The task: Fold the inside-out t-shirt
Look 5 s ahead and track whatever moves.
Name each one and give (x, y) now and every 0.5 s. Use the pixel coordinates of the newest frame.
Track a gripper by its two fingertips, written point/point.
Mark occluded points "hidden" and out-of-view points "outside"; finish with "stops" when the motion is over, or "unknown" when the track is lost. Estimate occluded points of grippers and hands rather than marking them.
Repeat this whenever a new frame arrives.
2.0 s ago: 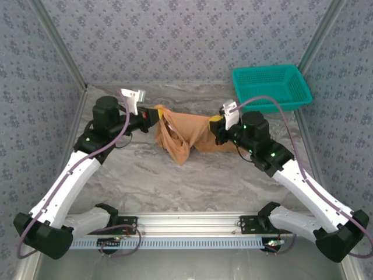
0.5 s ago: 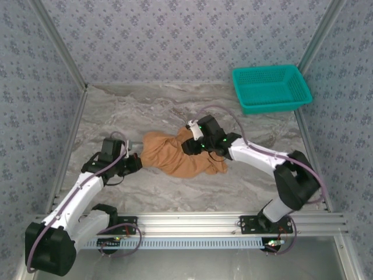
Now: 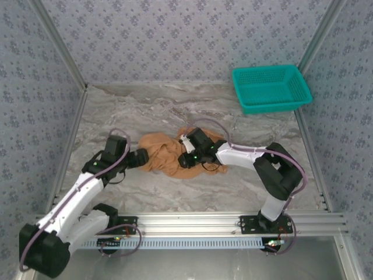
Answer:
orange t-shirt: (181, 153) (182, 154) (183, 154) (185, 153) (185, 153) (187, 152) (189, 152) (191, 151) (192, 152) stops
robot's left gripper: (127, 159)/(144, 155) (155, 137)/(169, 143) (170, 135)/(170, 135) (175, 127)/(175, 127) (175, 129)/(175, 129) (155, 124)/(162, 125) (164, 141)/(173, 143) (175, 136)/(182, 138) (177, 134)/(177, 134) (175, 132)/(175, 132) (186, 144)/(188, 146)
robot's right gripper: (180, 162)/(184, 160) (187, 152)/(191, 151) (191, 144)/(198, 142) (174, 147)/(185, 140) (172, 140)/(180, 136) (183, 137)/(184, 137) (186, 134)/(186, 134) (186, 134)/(186, 134) (190, 134)/(190, 134) (202, 135)/(202, 135) (201, 136)/(202, 136)

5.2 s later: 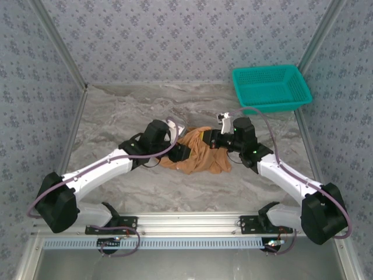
robot's left gripper: (184, 148)/(191, 151) (191, 144)/(192, 145) (191, 139)/(191, 139) (190, 143)/(190, 143) (177, 132)/(179, 133) (169, 135)/(176, 138) (184, 145)/(189, 148) (188, 140)/(190, 141) (187, 134)/(187, 134) (185, 129)/(185, 129) (185, 129)/(185, 129)
robot's right gripper: (201, 134)/(201, 134) (201, 134)/(201, 134) (207, 141)/(214, 138) (196, 147)/(206, 138) (196, 142)/(196, 141) (193, 136)/(193, 136) (193, 135)/(193, 135) (194, 136)/(194, 136) (198, 135)/(198, 135) (204, 132)/(211, 128) (191, 143)/(196, 138)

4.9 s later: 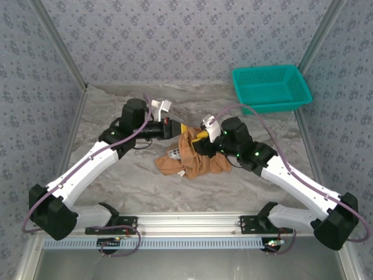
robot's left gripper: (185, 129)/(185, 129) (183, 127)/(183, 127) (173, 122)/(179, 121) (171, 135)/(180, 136) (177, 133)/(184, 135) (186, 128)/(189, 130) (186, 124)/(186, 124) (183, 124)/(183, 124) (185, 127)/(185, 127) (178, 122)/(178, 122) (168, 127)/(179, 129)
robot's right gripper: (192, 142)/(198, 137) (194, 139)/(195, 139) (194, 136)/(194, 136) (195, 131)/(195, 131) (196, 131)/(196, 131) (197, 131)/(197, 131) (205, 128)/(205, 128) (205, 130)/(209, 128) (190, 140)/(199, 132) (193, 135)/(193, 134) (194, 128)/(194, 128)

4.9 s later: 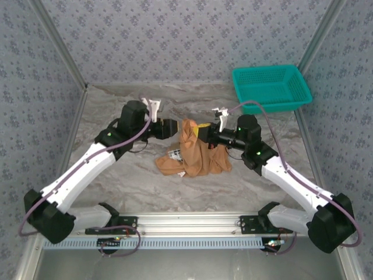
robot's left gripper: (167, 123)/(177, 124) (178, 133)/(187, 133) (183, 130)/(185, 130) (182, 125)/(182, 125) (183, 130)/(183, 130) (185, 133)/(185, 133) (184, 133)/(184, 133) (171, 128)/(175, 129) (166, 133)/(174, 134) (165, 136)/(166, 136) (172, 131)/(172, 131)
robot's right gripper: (194, 129)/(194, 129) (193, 126)/(194, 126) (194, 127)/(194, 127) (203, 129)/(204, 129) (200, 137)/(204, 134) (194, 143)/(201, 135) (199, 134)/(199, 133) (197, 131)/(197, 130) (186, 129)/(186, 128) (185, 132)/(185, 132) (188, 136)/(189, 136)

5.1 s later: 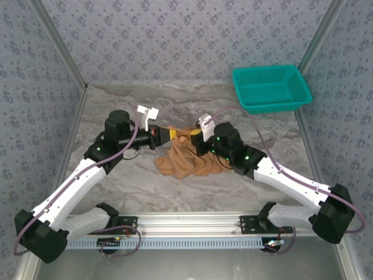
robot's left gripper: (175, 132)/(175, 132) (175, 132)/(177, 133) (173, 138)/(182, 140) (178, 140)/(184, 140) (175, 131)/(175, 131) (169, 130)/(169, 130) (186, 136)/(186, 136) (200, 147)/(200, 147) (195, 149)/(200, 151) (195, 150)/(199, 158) (198, 149)/(199, 157)
robot's right gripper: (191, 134)/(191, 134) (199, 128)/(199, 127) (197, 129)/(197, 129) (196, 129)/(197, 129) (204, 128)/(204, 128) (203, 127)/(204, 127) (216, 129)/(216, 129) (225, 142)/(226, 142) (224, 142)/(224, 142) stops

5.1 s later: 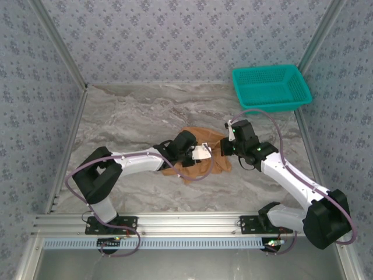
orange t-shirt: (197, 155) (197, 155) (196, 155) (190, 153) (189, 153) (187, 151) (183, 146) (178, 142) (178, 142) (183, 147) (184, 149)
robot's left gripper: (199, 149)/(200, 156) (203, 149)/(203, 152) (198, 146)/(198, 146) (169, 130)/(169, 130) (138, 133)/(138, 133) (137, 133)/(137, 133) (133, 130)/(133, 130) (104, 106)/(104, 106) (117, 123)/(117, 123) (115, 137)/(115, 137) (118, 143)/(118, 143)
robot's right gripper: (223, 143)/(223, 143) (222, 143)/(223, 143) (224, 142)/(224, 142) (192, 146)/(196, 144) (210, 136)/(218, 135) (216, 145)/(223, 145) (225, 134)/(226, 134) (251, 119)/(251, 119) (242, 131)/(242, 131) (232, 167)/(233, 167) (230, 163)/(236, 164)

